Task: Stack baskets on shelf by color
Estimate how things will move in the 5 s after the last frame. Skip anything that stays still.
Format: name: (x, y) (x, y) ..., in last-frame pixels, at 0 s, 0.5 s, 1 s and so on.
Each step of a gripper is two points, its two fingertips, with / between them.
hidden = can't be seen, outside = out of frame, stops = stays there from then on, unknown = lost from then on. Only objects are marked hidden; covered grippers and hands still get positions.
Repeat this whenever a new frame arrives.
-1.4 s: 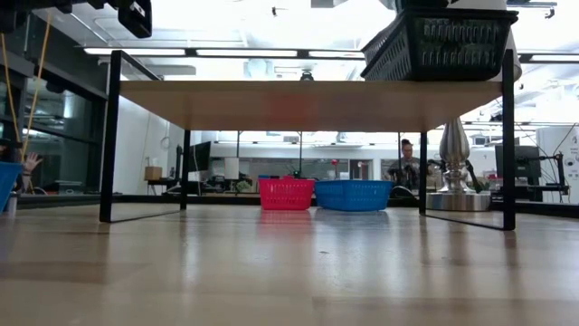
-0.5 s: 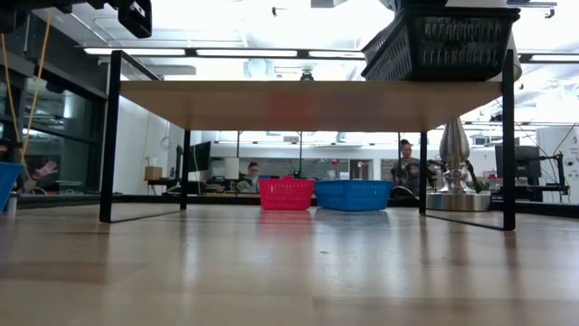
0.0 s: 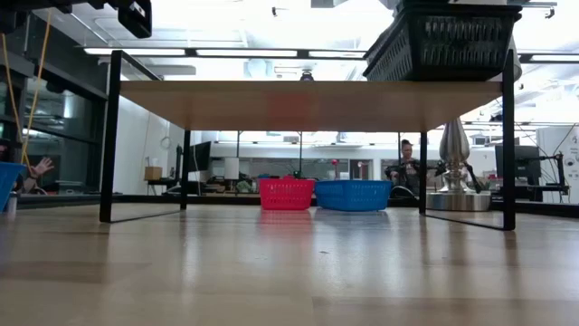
robot's right gripper: (390, 66)/(390, 66) (381, 57)/(381, 57) (351, 65)/(351, 65) (360, 74)/(360, 74) (350, 49)/(350, 49) outside outside outside outside outside outside

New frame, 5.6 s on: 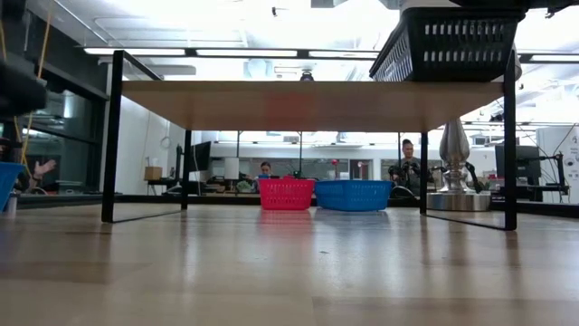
black plastic basket: (447, 45) (447, 45) (447, 45) (447, 45) (447, 45) (437, 50) (431, 53) stops
robot's left gripper: outside outside outside outside outside outside outside outside outside (378, 5)/(378, 5) (370, 31)/(370, 31)
robot's right gripper: outside outside outside outside (490, 1)/(490, 1) (460, 35)/(460, 35) outside outside outside outside outside

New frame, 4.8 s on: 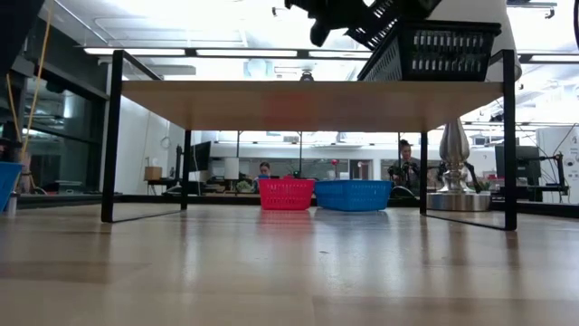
black plastic basket: (395, 7) (398, 15) (406, 26) (425, 48) (425, 48) (425, 48) (425, 48) (425, 48) (432, 50) stops
robot's left gripper: (377, 20)/(377, 20) (372, 38)/(372, 38) (373, 37)/(373, 35) (372, 33)/(376, 22) (338, 18)/(339, 11) (336, 76)/(336, 76) (341, 89)/(341, 89) (351, 83)/(351, 83) (365, 67)/(365, 67) (331, 37)/(331, 37) outside

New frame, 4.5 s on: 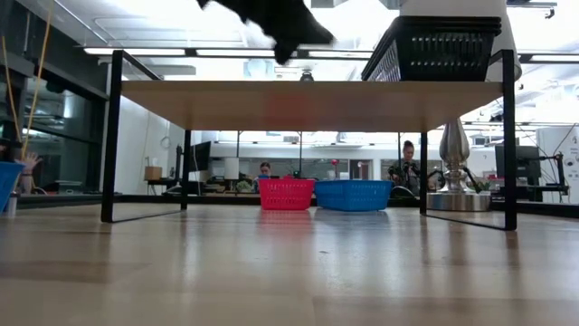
red plastic basket: hidden hidden hidden hidden hidden hidden hidden hidden hidden (317, 13) (320, 39)
robot's left gripper: (331, 37)/(331, 37) outside outside outside outside outside outside outside outside outside outside
robot's right gripper: outside outside outside outside outside outside outside outside outside (322, 12)/(322, 12) (324, 58)/(324, 58)

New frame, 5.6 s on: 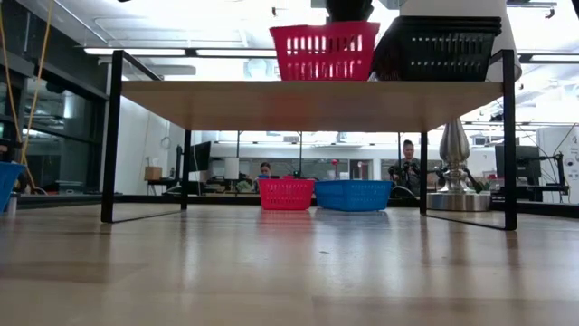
robot's right gripper: (327, 69)/(327, 70) (327, 40)/(326, 46) outside (304, 40)/(304, 40) (325, 54)/(325, 54) (344, 58)/(344, 58) outside outside outside outside outside

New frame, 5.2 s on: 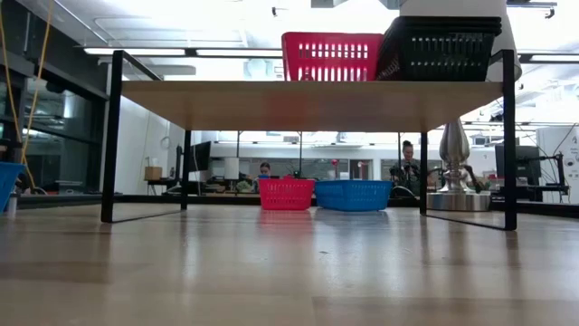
red plastic basket: (332, 59) (332, 59) (332, 59) (332, 59) (332, 59) (332, 59) (332, 59) (332, 59) (330, 57) (326, 55) (319, 54)
red plastic basket: hidden hidden hidden hidden hidden hidden (284, 2) (295, 7) (307, 15) (313, 22) (311, 29)
robot's left gripper: outside outside outside outside outside outside (257, 9)/(258, 9) outside (276, 15)/(278, 13) (285, 23)/(287, 21) (280, 20)/(292, 13)

